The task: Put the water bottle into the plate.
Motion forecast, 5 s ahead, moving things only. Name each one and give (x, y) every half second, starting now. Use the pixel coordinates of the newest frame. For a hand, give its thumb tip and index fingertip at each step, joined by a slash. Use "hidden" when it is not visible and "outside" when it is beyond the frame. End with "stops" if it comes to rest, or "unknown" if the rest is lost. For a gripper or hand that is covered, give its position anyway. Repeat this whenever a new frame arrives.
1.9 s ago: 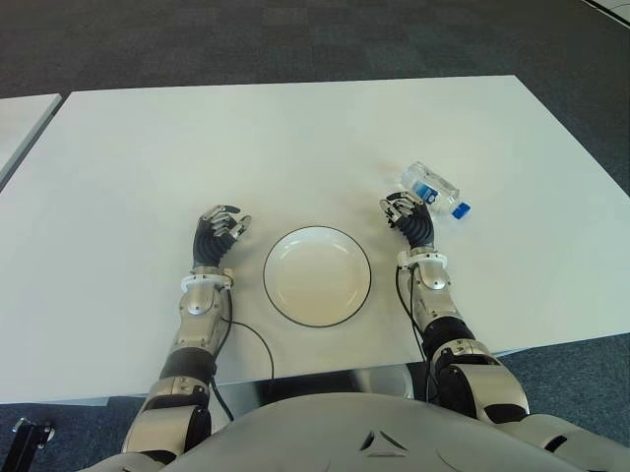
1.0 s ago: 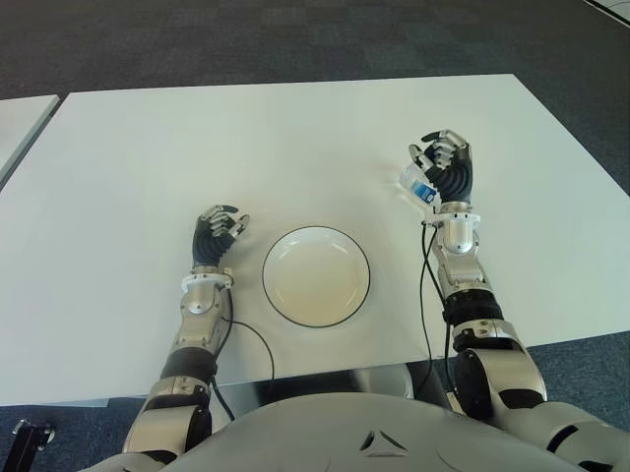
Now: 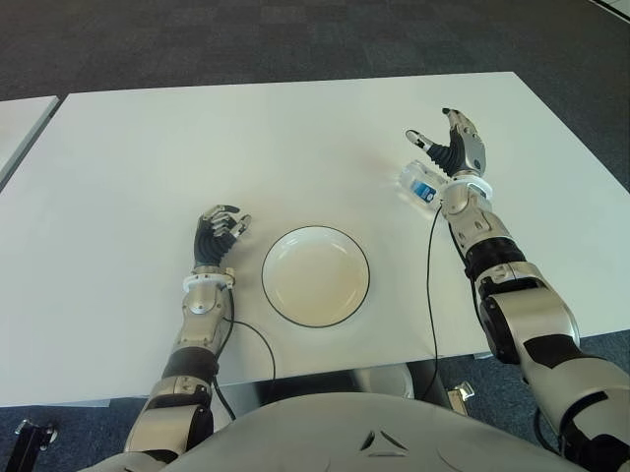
clear water bottle with blue cap: (433, 190) (433, 190) (433, 190) (432, 191) (431, 192) (431, 194) (432, 195) (434, 193) (438, 191) (449, 184) (443, 175)
right robot hand: (407, 133)/(443, 110) (406, 144)/(440, 131) (405, 172)/(438, 163) (403, 181)/(438, 169) (401, 192)/(438, 174) (404, 206)/(438, 180) (405, 209)/(440, 183) (410, 205)/(444, 184) (413, 200)/(447, 185) (425, 185)/(457, 185) (423, 168)/(453, 180)

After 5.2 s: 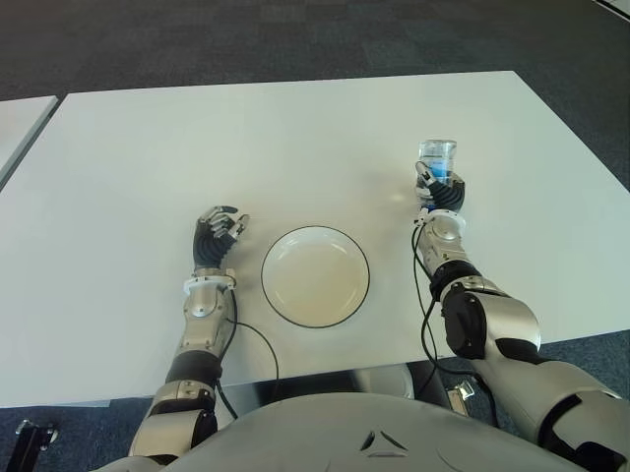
clear water bottle with blue cap: (435, 171) (415, 153) (396, 136) (358, 167) (326, 220) (320, 260) (326, 265) (328, 274) (325, 277) stops
right robot hand: (417, 163)/(447, 177) (393, 159)/(429, 147) (369, 155)/(411, 117) (337, 198)/(368, 140) (328, 254)/(320, 195) (331, 289)/(308, 237) (336, 292)/(318, 242) (341, 301)/(313, 256) (337, 303)/(301, 250) (328, 299)/(295, 243) (318, 288)/(291, 233)

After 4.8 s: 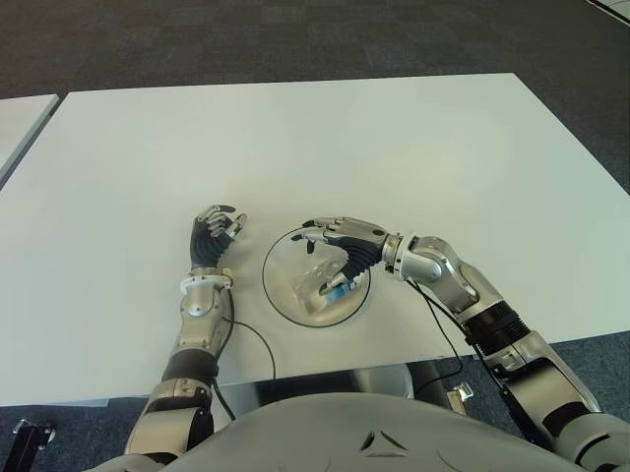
right robot hand: (320, 292)/(291, 238) (314, 281)/(290, 225) (309, 270)/(290, 211) (311, 261)/(300, 187) (324, 236)/(332, 157) (345, 205)/(373, 133) (364, 195)/(396, 148) (371, 196)/(394, 177) (371, 201)/(392, 185) (372, 206)/(390, 194) (369, 207)/(386, 196)

